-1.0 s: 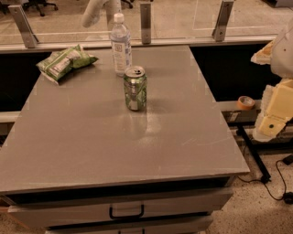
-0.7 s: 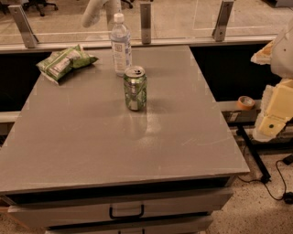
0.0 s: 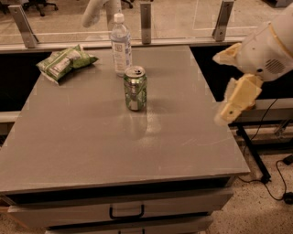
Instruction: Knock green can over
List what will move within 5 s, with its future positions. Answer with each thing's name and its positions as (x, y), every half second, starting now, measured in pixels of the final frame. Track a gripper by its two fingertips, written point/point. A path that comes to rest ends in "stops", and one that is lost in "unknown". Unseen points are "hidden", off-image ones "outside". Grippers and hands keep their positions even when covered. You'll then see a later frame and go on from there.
green soda can: (136, 89) (136, 89) (136, 89) (136, 89) (136, 89) (134, 88) (136, 80) (133, 76) (119, 86) (116, 95) (115, 106)
robot gripper: (214, 58)/(218, 121) (184, 59)/(188, 115) (154, 60)/(159, 109) (140, 62)/(143, 106) (133, 64)/(134, 101) (128, 72)/(126, 96) (126, 64)/(132, 93) (118, 63)/(132, 96) (103, 75)/(117, 110) (99, 85)/(116, 120) (97, 97)/(117, 128)

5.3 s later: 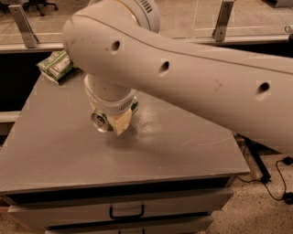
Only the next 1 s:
green soda can: (115, 112) (113, 122) (116, 123)
robot gripper: (97, 105)/(118, 133) (89, 93)/(132, 138) (103, 75)/(147, 129)

